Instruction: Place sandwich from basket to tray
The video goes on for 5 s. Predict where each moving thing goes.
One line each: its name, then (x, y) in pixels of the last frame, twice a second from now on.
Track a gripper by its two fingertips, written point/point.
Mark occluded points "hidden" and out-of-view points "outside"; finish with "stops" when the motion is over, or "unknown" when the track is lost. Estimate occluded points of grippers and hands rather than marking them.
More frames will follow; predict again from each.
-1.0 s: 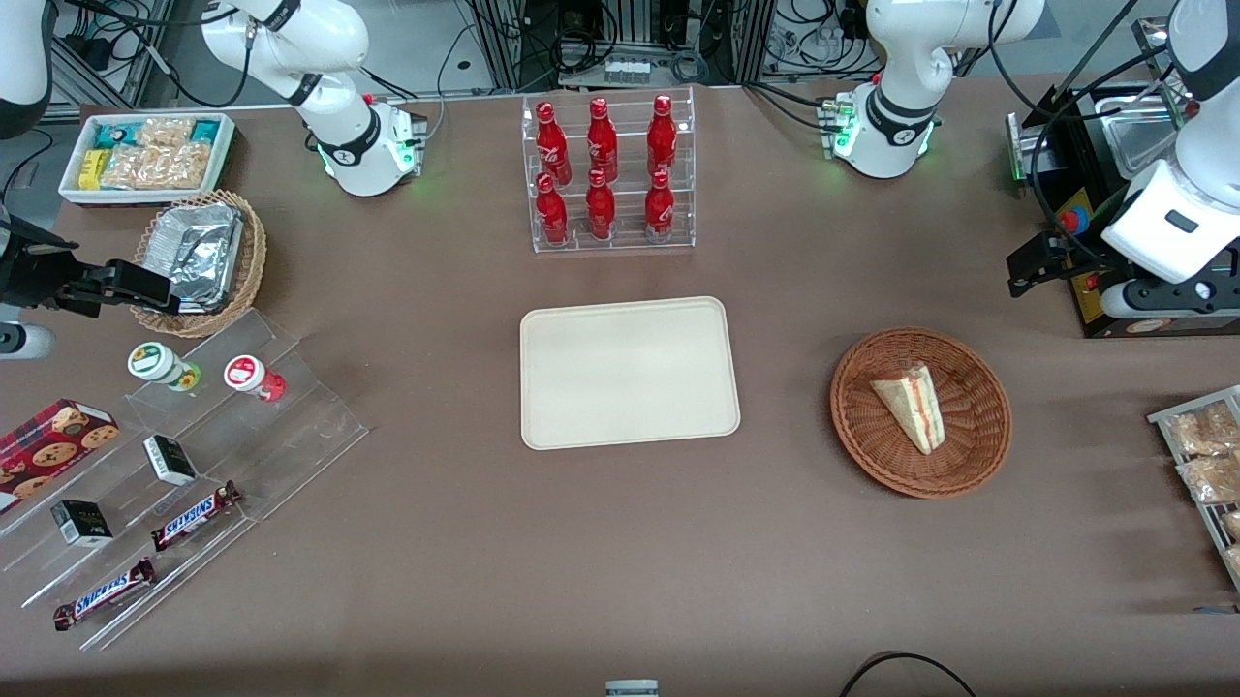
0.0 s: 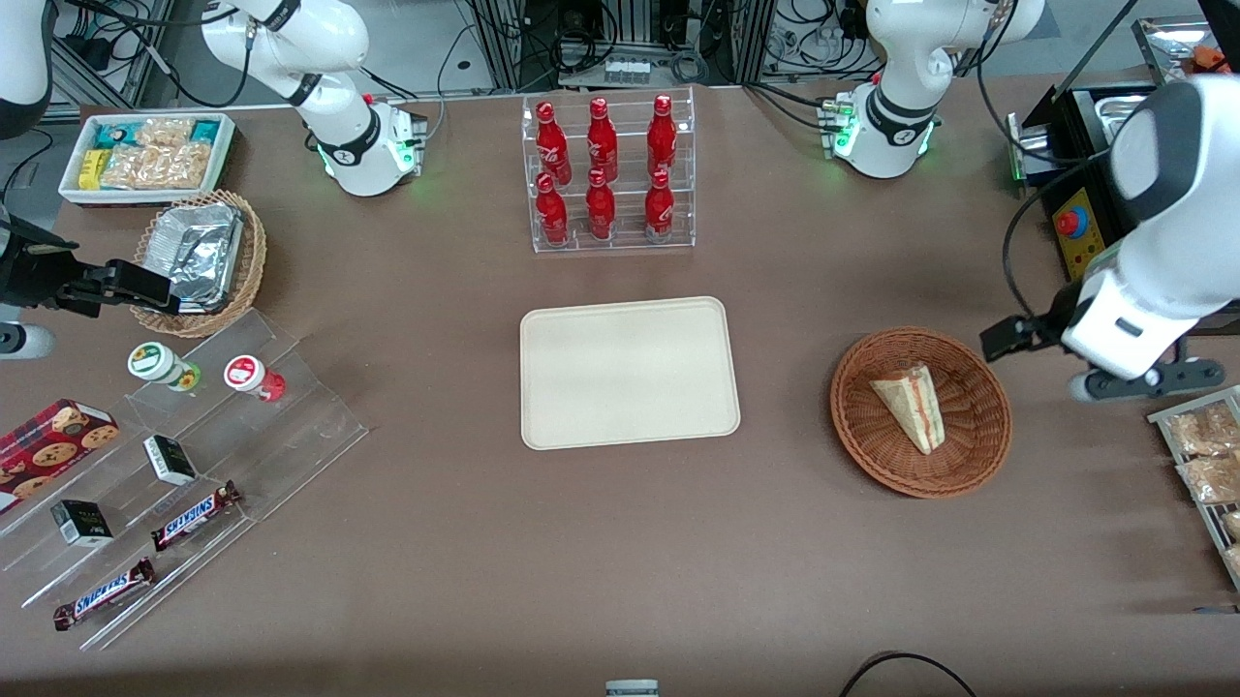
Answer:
wrapped triangular sandwich: (913, 407) (913, 407) (913, 407) (913, 407) (913, 407) (915, 409) (901, 414) (858, 418) (751, 411) (686, 403) (659, 391)
gripper: (989, 357)/(1059, 347) (945, 398)/(998, 373) (911, 400)/(958, 377) (896, 399)/(942, 377) (890, 398)/(936, 376) (902, 394)/(920, 385) (926, 394)/(938, 388) (850, 387)/(860, 384) (739, 375)/(749, 373) (679, 369)/(688, 368) (641, 359)/(650, 358)

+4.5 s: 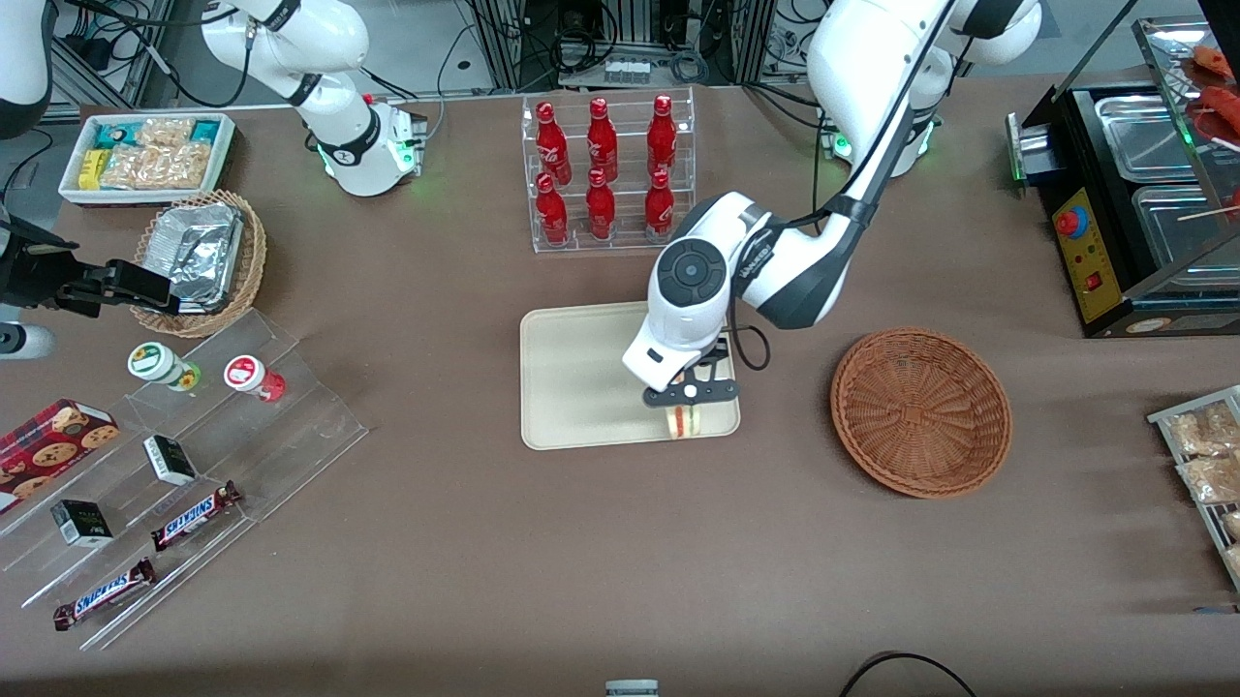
wrapped triangular sandwich: (682, 403) (657, 390) (632, 378) (624, 368) stops
gripper: (676, 370)/(685, 369) (640, 358)/(649, 358) (627, 350)/(635, 350) (621, 342)/(629, 342) (610, 343)/(642, 341) (636, 340)/(696, 331) (764, 345)/(828, 324) (879, 323)/(949, 308) (983, 292)/(1058, 284) (1031, 295)/(1108, 291) (1034, 307)/(1112, 304)

